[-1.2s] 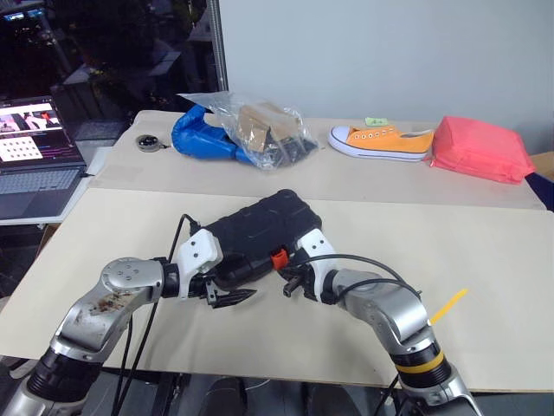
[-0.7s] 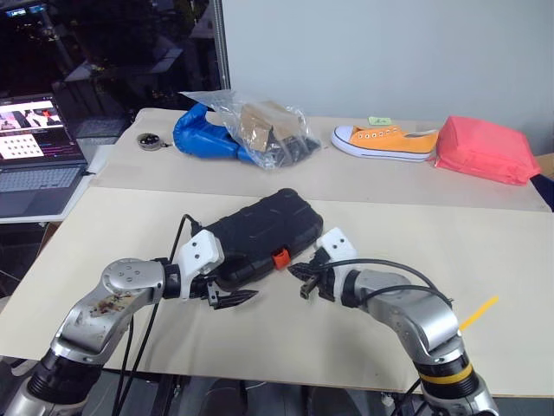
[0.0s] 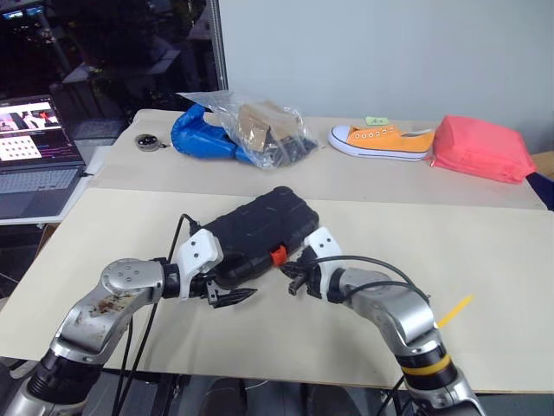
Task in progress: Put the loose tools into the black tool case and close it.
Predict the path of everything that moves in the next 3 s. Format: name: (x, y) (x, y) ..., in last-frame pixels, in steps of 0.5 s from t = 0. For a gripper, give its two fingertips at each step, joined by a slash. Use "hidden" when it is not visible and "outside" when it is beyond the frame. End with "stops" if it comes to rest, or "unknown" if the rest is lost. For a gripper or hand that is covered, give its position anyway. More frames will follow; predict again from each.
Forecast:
left gripper: (245, 254)/(258, 289) (245, 254)/(258, 289) (244, 255)/(257, 290) (242, 256)/(256, 290) (241, 257)/(256, 291) (236, 261)/(252, 294) (190, 287)/(212, 319)
right gripper: (280, 265)/(279, 268) (277, 246)/(276, 249) (275, 246)/(274, 249) (272, 246)/(271, 249) (271, 248)/(269, 250) (292, 253)/(287, 262) (381, 271)/(363, 309)

